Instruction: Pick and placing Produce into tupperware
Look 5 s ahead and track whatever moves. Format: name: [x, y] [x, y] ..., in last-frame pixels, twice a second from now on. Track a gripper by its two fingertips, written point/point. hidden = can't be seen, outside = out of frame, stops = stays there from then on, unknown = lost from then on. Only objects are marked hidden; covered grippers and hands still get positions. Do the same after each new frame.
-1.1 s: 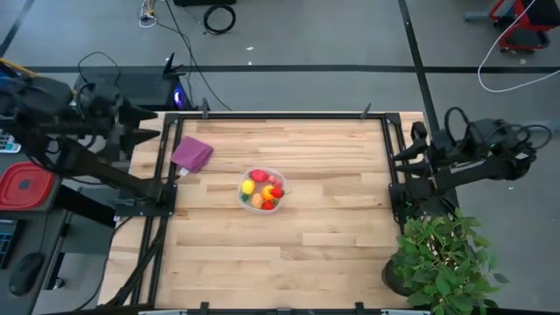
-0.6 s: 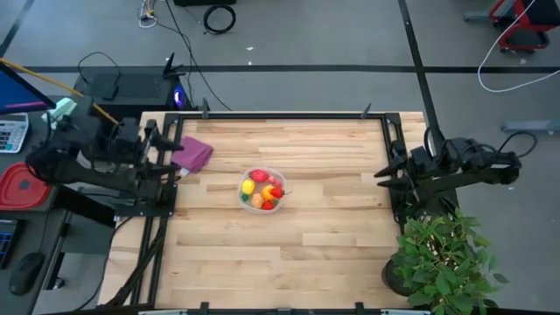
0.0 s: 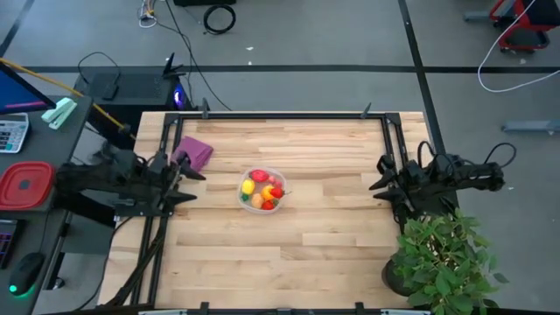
robot's left gripper: [207, 179]/[198, 197] [209, 186]/[199, 203] [210, 186]/[200, 204] [214, 189]/[205, 206] [220, 196]/[213, 212] stops
robot's right gripper: [373, 196]/[369, 189] [369, 198]/[364, 191] [362, 202]/[358, 195] [360, 203]/[356, 196] [354, 205]/[351, 199] stops

